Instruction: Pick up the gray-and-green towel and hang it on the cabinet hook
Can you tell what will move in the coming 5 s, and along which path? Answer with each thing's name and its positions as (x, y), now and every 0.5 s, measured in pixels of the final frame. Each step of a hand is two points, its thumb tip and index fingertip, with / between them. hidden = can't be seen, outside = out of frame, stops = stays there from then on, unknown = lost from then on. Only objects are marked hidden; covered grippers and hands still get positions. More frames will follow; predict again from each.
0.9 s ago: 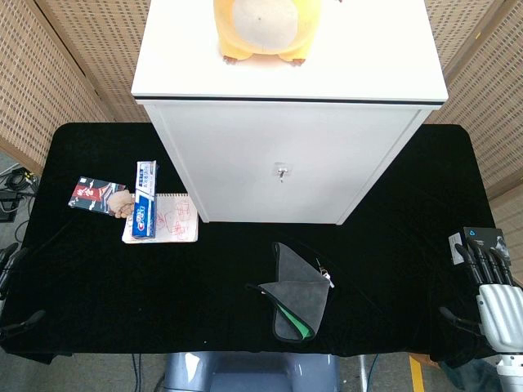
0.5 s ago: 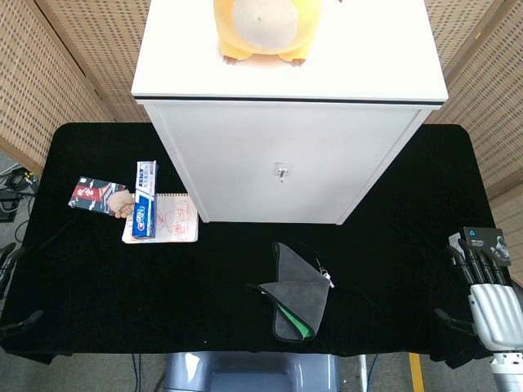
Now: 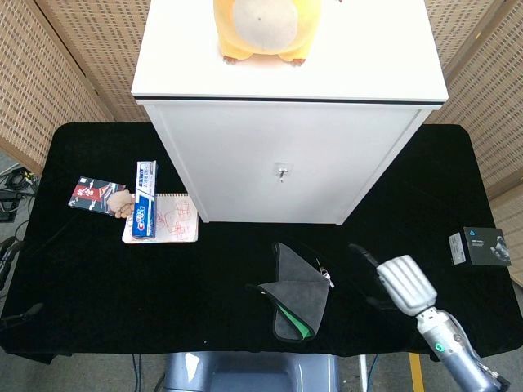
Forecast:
gray-and-green towel: (297, 294) (297, 294) (297, 294) (297, 294) (297, 294) (296, 294) (292, 290) (278, 263) (277, 239) (284, 236) (290, 235)
right robot hand: (367, 299)/(351, 245) (312, 305)/(293, 272) (297, 308)/(279, 275) (292, 310)/(277, 283) (292, 311)/(279, 287) (285, 304)/(280, 289) (283, 286)/(277, 266) (288, 252)/(288, 226) (290, 228)/(293, 202) (297, 226)/(301, 201) (304, 225)/(307, 199)

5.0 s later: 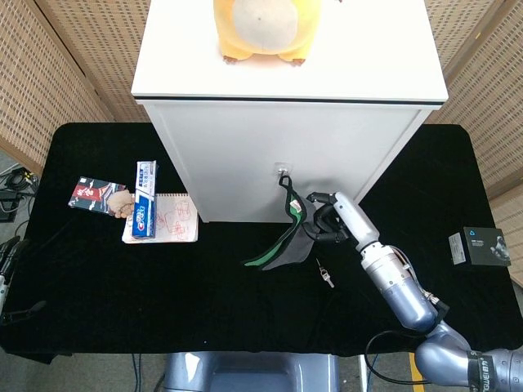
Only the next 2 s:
gray-and-green towel: (290, 235) (293, 235) (289, 235) (288, 226) (288, 224)
right robot hand: (304, 225)/(307, 199) (305, 227)/(308, 198) (298, 242)/(297, 190) (314, 247)/(309, 191) (377, 258)/(366, 215)

